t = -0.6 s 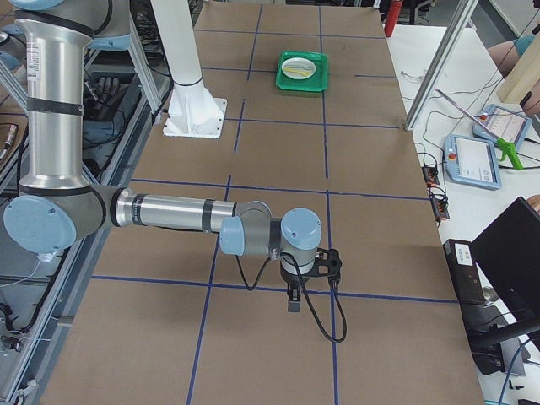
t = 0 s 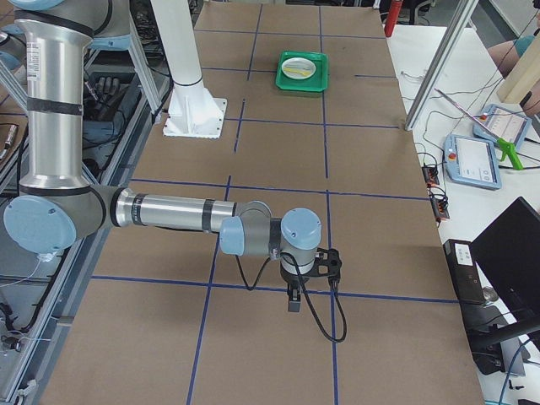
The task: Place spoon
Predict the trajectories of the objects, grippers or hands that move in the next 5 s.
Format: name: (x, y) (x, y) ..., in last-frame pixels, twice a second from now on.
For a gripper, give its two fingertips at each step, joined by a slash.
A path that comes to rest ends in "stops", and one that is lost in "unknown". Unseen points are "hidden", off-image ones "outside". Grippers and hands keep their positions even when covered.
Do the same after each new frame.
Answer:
right gripper: outside outside outside (302, 57)/(307, 51) (299, 66)/(304, 59) (296, 74)/(301, 68) (296, 74)/(300, 70) (297, 73)/(299, 70) (298, 73)/(299, 71) (298, 77)/(299, 75) (299, 82)/(299, 80)

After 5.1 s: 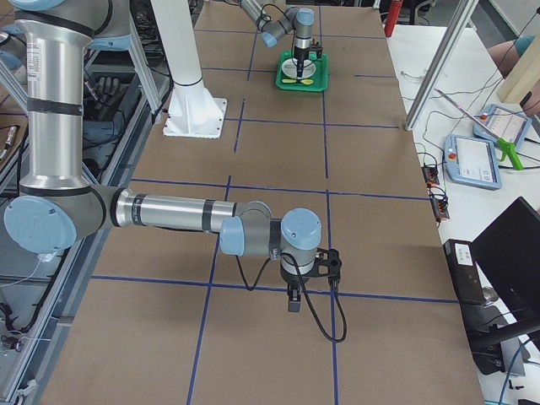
right gripper: (299, 83)/(299, 80) (307, 72)/(307, 68) (315, 61)/(315, 57) (322, 51)/(322, 47) outside outside outside outside outside outside outside

